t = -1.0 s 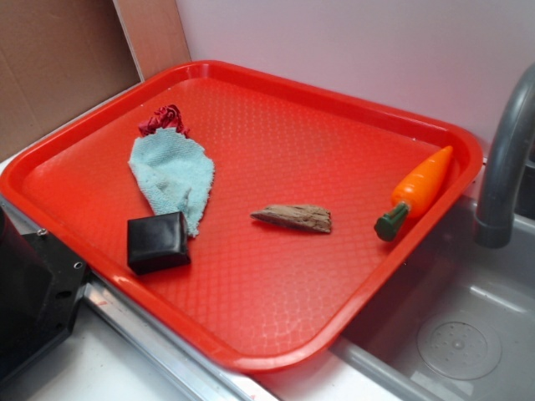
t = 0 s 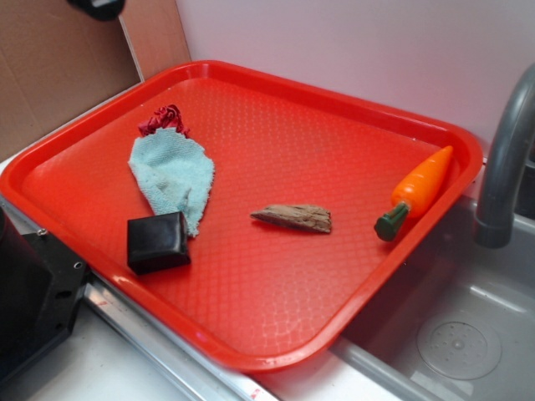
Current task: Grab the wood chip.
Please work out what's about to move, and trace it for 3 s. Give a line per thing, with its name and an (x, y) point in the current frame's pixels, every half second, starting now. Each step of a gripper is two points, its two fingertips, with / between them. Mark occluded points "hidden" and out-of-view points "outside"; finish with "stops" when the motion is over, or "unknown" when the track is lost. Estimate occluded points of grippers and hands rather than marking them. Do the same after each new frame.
brown wood chip: (295, 218) (295, 218) (295, 218) (299, 212) (305, 201) (263, 144) (237, 110)
black robot gripper: (106, 16)/(87, 2) (175, 105)/(163, 70) (242, 192)/(238, 151) (278, 224)/(278, 187) (291, 231)/(293, 197) (262, 168)/(255, 141) (245, 130)/(232, 108)

